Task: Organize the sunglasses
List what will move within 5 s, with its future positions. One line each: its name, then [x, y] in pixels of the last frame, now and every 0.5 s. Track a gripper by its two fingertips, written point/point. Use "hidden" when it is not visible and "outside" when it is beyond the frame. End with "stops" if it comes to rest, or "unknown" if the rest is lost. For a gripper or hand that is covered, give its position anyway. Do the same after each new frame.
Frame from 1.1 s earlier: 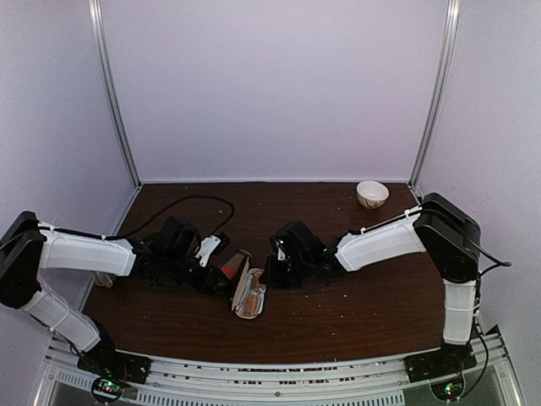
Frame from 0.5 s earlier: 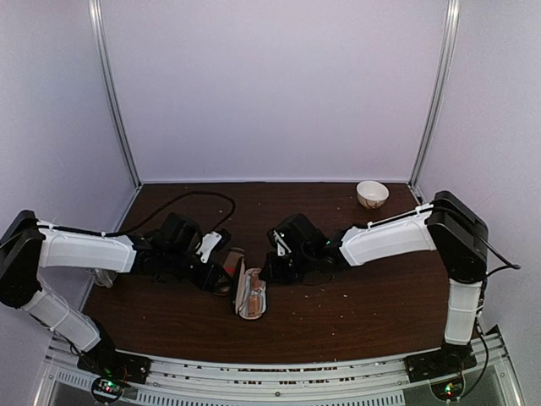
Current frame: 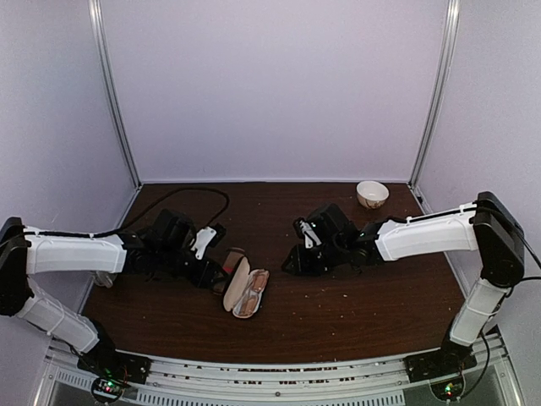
black glasses case: [245, 289] [245, 289] [244, 289] [247, 290] [249, 290] [253, 291] [262, 291] [268, 291] stops
left gripper: [225, 282]/[228, 276] [225, 282]/[229, 276] [227, 285]/[232, 278] [233, 284]/[237, 277] [238, 284]/[242, 275] [245, 287]/[249, 279] [249, 288]/[253, 281] [243, 282]/[247, 275] [227, 279]/[231, 272] [193, 269]/[197, 255] [155, 254]/[159, 228]
right gripper: [281, 270]/[284, 265] [274, 278]/[277, 272] [261, 287]/[264, 281] [261, 289]/[265, 283] [262, 291]/[266, 285] [264, 287]/[267, 281] [266, 281]/[269, 275] [280, 273]/[282, 268] [278, 284]/[275, 277] [308, 269]/[301, 254] [374, 231]/[367, 207]

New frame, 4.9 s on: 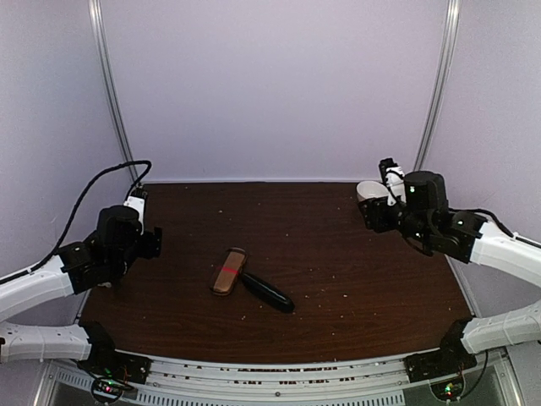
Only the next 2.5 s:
left gripper: [158, 255]/[161, 229] [139, 247]/[141, 222] [140, 243]/[143, 221] stops
right gripper: [368, 228]/[359, 204] [415, 251]/[416, 226] [413, 255]/[414, 230] [408, 248]/[411, 220] [403, 238]/[406, 212] [403, 238]/[406, 212]

